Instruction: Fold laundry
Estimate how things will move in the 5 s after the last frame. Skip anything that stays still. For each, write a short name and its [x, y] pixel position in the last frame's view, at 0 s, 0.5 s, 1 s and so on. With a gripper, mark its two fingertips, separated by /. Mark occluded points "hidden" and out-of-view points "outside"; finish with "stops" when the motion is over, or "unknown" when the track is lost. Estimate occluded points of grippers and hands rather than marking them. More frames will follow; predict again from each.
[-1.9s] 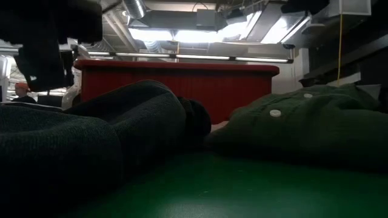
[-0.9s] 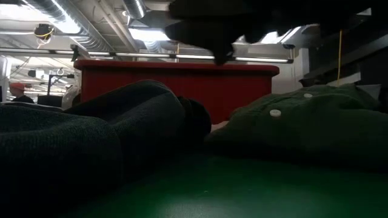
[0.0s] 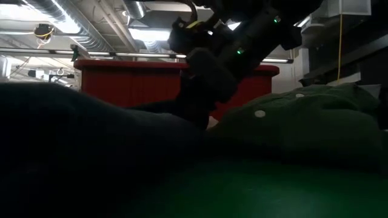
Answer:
dark blue jeans: [88, 148] [100, 159] [100, 159] [100, 159] [100, 159] [109, 159] [120, 160] [138, 150] [169, 125] [182, 114] [182, 112]
right gripper: [179, 127]/[188, 128] [176, 108]/[183, 109] [184, 21]/[191, 25] [188, 26]/[195, 32] [192, 32]/[200, 39] [194, 34]/[202, 42] [195, 35]/[204, 43] [196, 36]/[205, 44] outside outside outside

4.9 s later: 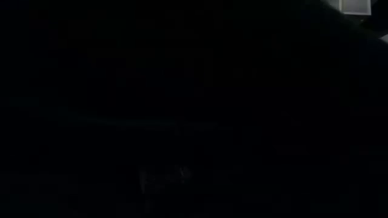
dark blue jeans: [182, 112] [182, 112] [182, 112] [182, 114] [182, 116] [182, 125] [182, 157] [152, 154] [152, 150] stops
right gripper: outside outside outside outside outside outside outside outside [313, 32]/[376, 24] [305, 66]/[373, 70] [298, 100]/[369, 115]

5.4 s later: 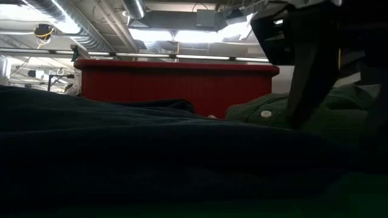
dark blue jeans: [155, 151] [145, 151] [139, 122] [132, 93] [120, 77] [104, 81] [92, 86] [86, 90] [81, 91] [79, 99] [79, 110]
right gripper: [292, 128]/[367, 151] [280, 176]/[346, 194] outside outside outside outside outside [100, 15]/[106, 19] [103, 26]/[109, 30] [103, 51]/[109, 55] [102, 72]/[108, 76]

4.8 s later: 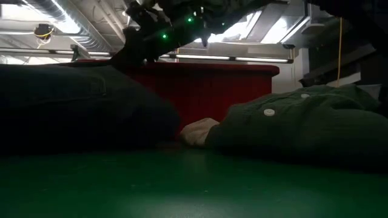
dark blue jeans: [79, 108] [79, 112] [79, 112] [79, 112] [78, 111] [78, 109] [82, 120] [95, 127] [110, 125] [115, 123] [115, 123]
green buttoned shirt: [308, 128] [308, 128] [308, 128] [308, 128] [308, 128] [308, 128] [308, 128] [320, 128] [334, 126] [337, 125] [337, 125]
beige folded garment: [218, 133] [218, 133] [218, 133] [218, 133] [218, 133] [218, 133] [219, 133] [237, 134] [265, 136] [280, 138] [280, 138]
left gripper: outside outside outside outside outside [1, 76]/[9, 76] [8, 105]/[18, 105] [9, 115]/[21, 115] [6, 106]/[17, 106] outside [8, 56]/[17, 56]
right gripper: [102, 68]/[108, 72] [102, 76]/[108, 81] [105, 79]/[111, 84] [111, 81]/[119, 85] [108, 78]/[116, 82] [104, 75]/[112, 79] [118, 103]/[126, 105] [138, 122]/[148, 123] [146, 109]/[155, 111] [143, 92]/[149, 94] [147, 96]/[154, 98]

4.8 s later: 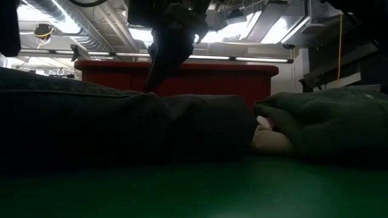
dark blue jeans: [115, 123] [115, 123] [115, 123] [115, 123] [105, 118] [94, 113] [88, 122] [86, 123] [87, 122] [89, 122] [92, 121]
beige folded garment: [280, 138] [280, 138] [280, 138] [280, 138] [272, 137] [264, 137] stops
left gripper: [6, 56]/[16, 56] [10, 57]/[19, 57] [13, 59]/[23, 58] [17, 60]/[26, 59] [18, 59]/[27, 58] [18, 58]/[28, 57] [0, 112]/[8, 112] [0, 115]/[7, 115] [10, 116]/[19, 116] [19, 117]/[30, 117] [33, 116]/[45, 116]
right gripper: [144, 93]/[150, 94] [151, 101]/[159, 102] [159, 110]/[169, 110] [167, 118]/[179, 118] [145, 98]/[155, 100] [124, 79]/[131, 81] [115, 100]/[124, 102] [112, 103]/[121, 105] [131, 81]/[138, 83] [150, 60]/[156, 62] [172, 39]/[178, 41]

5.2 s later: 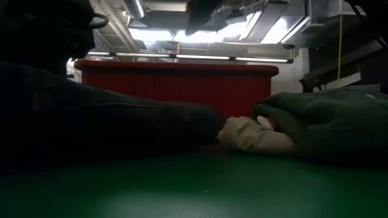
dark blue jeans: [97, 120] [97, 113] stops
green buttoned shirt: [337, 125] [345, 125] stops
beige folded garment: [264, 137] [280, 136] stops
left gripper: [42, 112]/[55, 112] [82, 104]/[97, 104] [68, 69]/[86, 69] [50, 55]/[71, 55] [60, 52]/[87, 52] [61, 60]/[91, 60] [61, 66]/[91, 66] [61, 69]/[91, 69] [52, 95]/[82, 95] [48, 103]/[78, 104] [44, 109]/[74, 113]
right gripper: [185, 35]/[190, 36] [203, 32]/[208, 33] [216, 29]/[221, 29] [256, 19]/[262, 18] [282, 38]/[301, 39] [283, 52]/[303, 48] [281, 54]/[303, 49] [281, 54]/[303, 49] [278, 70]/[309, 64] [254, 88]/[286, 92] [229, 106]/[260, 121]

